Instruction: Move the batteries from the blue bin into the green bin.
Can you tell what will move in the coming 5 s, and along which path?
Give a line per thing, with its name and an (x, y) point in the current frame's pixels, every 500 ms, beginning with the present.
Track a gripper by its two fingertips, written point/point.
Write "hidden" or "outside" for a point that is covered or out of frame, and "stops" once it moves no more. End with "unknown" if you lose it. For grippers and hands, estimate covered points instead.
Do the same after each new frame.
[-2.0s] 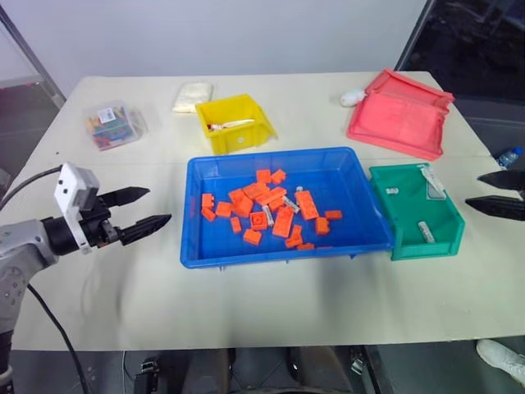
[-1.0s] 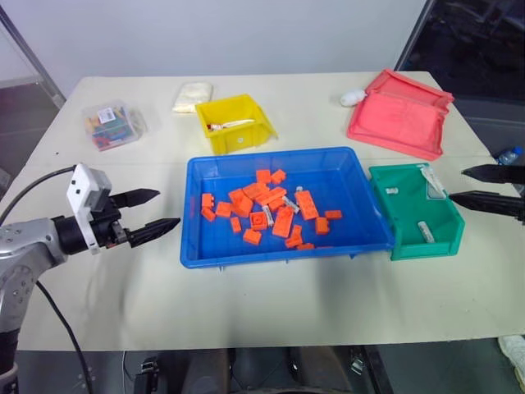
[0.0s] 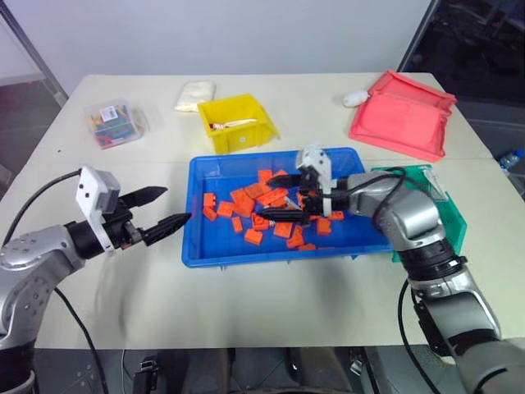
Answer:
white battery: (267, 215) (267, 215) (267, 215) (268, 216) (269, 212) (267, 209) (268, 209) (268, 209) (268, 209) (268, 205) (268, 198)
white battery: (290, 204) hidden hidden (296, 209) (302, 209) (319, 209) (320, 209) (320, 209) (320, 209) hidden (320, 209)
long orange brick: (307, 204) (307, 204) (307, 204) (309, 206) (315, 204) (337, 198) (339, 198) (339, 198) (339, 198) hidden (339, 198)
long orange brick: (272, 196) (272, 196) (270, 196) (274, 195) (279, 190) (283, 179) (284, 182) (287, 182) (288, 182) hidden hidden
left gripper: (168, 189)/(192, 214) (168, 187)/(193, 213) (173, 185)/(199, 211) (173, 184)/(199, 209) (178, 184)/(204, 208) (179, 181)/(205, 206) (179, 182)/(205, 206) (180, 183)/(206, 209) (186, 189)/(209, 219) (190, 187)/(213, 220) (194, 187)/(217, 220)
right gripper: (267, 181)/(256, 213) (255, 189)/(247, 219) (272, 178)/(260, 207) (267, 186)/(259, 204) (272, 183)/(267, 196) (280, 175)/(277, 185) (292, 175)/(281, 199) (282, 167)/(269, 194) (273, 189)/(263, 219) (268, 193)/(259, 220) (269, 187)/(262, 208)

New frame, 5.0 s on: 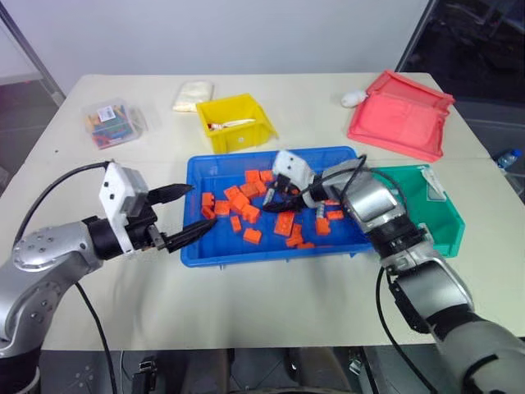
white battery: (268, 198) (364, 154) (427, 190) hidden hidden hidden hidden hidden hidden hidden hidden
white battery: (320, 209) (326, 210) (320, 209) (320, 209) (320, 209) (320, 209) (320, 209) (318, 203) (313, 189) (404, 179) (413, 208)
green bin: (417, 211) (425, 216) (417, 211) (417, 211) (417, 211) (417, 211) (417, 211) (417, 211) (417, 211) (427, 217) (423, 214)
small orange brick: (333, 215) (340, 216) (334, 214) (334, 214) hidden hidden hidden hidden (348, 207) (355, 209) (353, 208)
left gripper: (194, 187)/(217, 220) (220, 177)/(237, 215) (225, 179)/(238, 213) (219, 180)/(233, 214) (218, 182)/(235, 215) (216, 185)/(237, 216) (216, 186)/(238, 216) (216, 184)/(239, 215) (217, 184)/(240, 214) (235, 181)/(250, 218) (240, 176)/(252, 214)
right gripper: (269, 187)/(262, 208) (362, 146)/(349, 165) (428, 175)/(407, 195) (426, 152)/(395, 182) (388, 167)/(356, 199) (350, 182)/(317, 216) (335, 184)/(305, 215) (329, 187)/(307, 208) (322, 187)/(312, 195) (411, 178)/(402, 186) (452, 187)/(422, 204)

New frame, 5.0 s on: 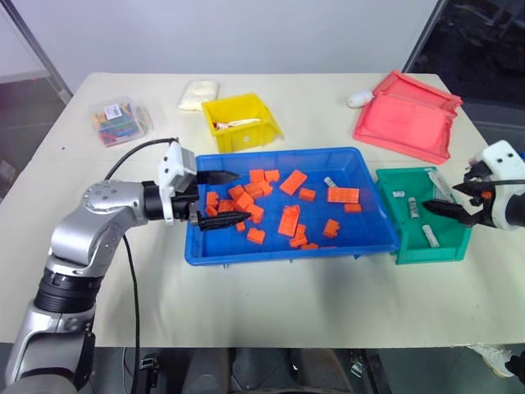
white battery: (413, 208) (404, 204) (403, 204) (407, 206) (407, 206) (403, 204) hidden hidden hidden hidden hidden
white battery: (331, 185) (328, 184) (329, 184) (331, 184) (327, 172) (323, 170) hidden (322, 163) (319, 159) stops
blue bin: (289, 206) (285, 206) (285, 206) (288, 206) (288, 206) (285, 207) (284, 204) (286, 199) stops
long orange brick: (343, 195) (340, 194) (340, 194) (342, 195) (341, 200) (339, 199) (337, 196) (336, 190) (334, 189) stops
long orange brick: (293, 182) (290, 182) (290, 182) (292, 182) (292, 182) (289, 182) (287, 181) (287, 176) stops
small orange brick: (353, 208) (349, 206) (349, 206) hidden (336, 243) (343, 235) (342, 231) (343, 224) (341, 222) stops
left gripper: (240, 176)/(252, 214) (222, 172)/(238, 208) (206, 172)/(225, 208) (204, 161)/(223, 198) (208, 161)/(227, 197) (206, 159)/(227, 196) (208, 158)/(229, 194) (206, 163)/(229, 196) (207, 162)/(231, 196) stops
right gripper: (452, 187)/(422, 204) (371, 149)/(349, 176) (344, 172)/(331, 202) (337, 178)/(327, 209) (335, 177)/(332, 195) (333, 167)/(331, 175) (310, 168)/(310, 189) (311, 159)/(309, 178) (317, 151)/(304, 168) (326, 153)/(302, 158) (325, 153)/(302, 158)

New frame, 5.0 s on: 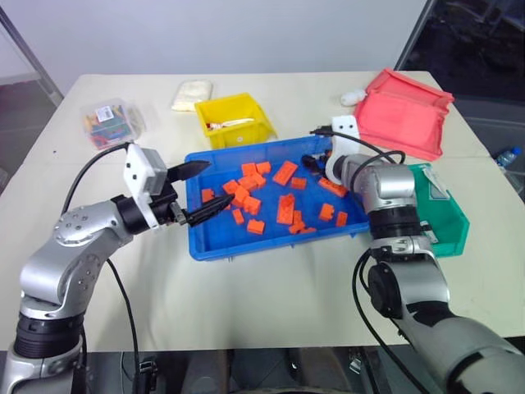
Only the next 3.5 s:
white battery: (320, 156) (317, 157) hidden hidden hidden (398, 132) (410, 177) (413, 227)
left gripper: (211, 163)/(234, 196) (210, 166)/(235, 198) (209, 165)/(234, 197) (209, 165)/(234, 197) (219, 162)/(238, 196) (231, 158)/(244, 196) (239, 159)/(249, 197) (238, 152)/(249, 190)
right gripper: (325, 153)/(302, 158) (321, 152)/(298, 155) (319, 154)/(298, 158) (317, 158)/(298, 161) (350, 148)/(339, 152) (393, 135)/(384, 140) (430, 145)/(409, 158) (459, 140)/(419, 168)

